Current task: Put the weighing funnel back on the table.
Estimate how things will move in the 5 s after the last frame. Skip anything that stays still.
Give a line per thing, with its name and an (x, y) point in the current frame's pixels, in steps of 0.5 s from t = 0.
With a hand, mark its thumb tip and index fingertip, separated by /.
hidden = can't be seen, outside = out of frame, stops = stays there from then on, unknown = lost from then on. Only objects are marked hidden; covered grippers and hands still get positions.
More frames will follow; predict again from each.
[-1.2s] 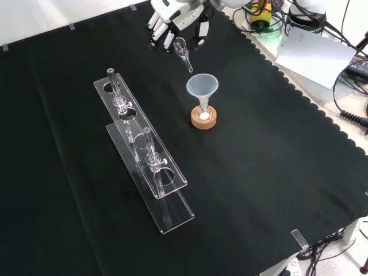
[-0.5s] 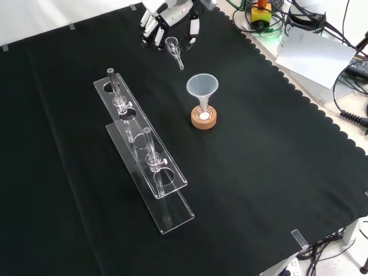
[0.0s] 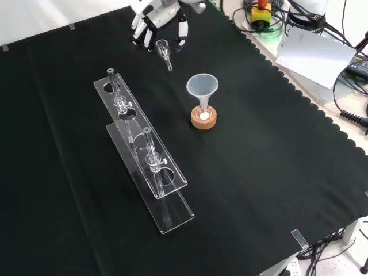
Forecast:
glass weighing funnel: (164, 53) (153, 60) (148, 72) (144, 81) (143, 83) (141, 85) (140, 88) (142, 90) (141, 91) stops
white five-fingered robot hand: (175, 50)/(149, 51) (165, 57)/(138, 57) (159, 69)/(134, 70) (155, 78)/(131, 79) (153, 81)/(129, 81) (152, 83)/(128, 82) (151, 86)/(128, 86) (152, 88)/(129, 87) (154, 88)/(124, 85) (156, 86)/(119, 81) (160, 72)/(116, 70)

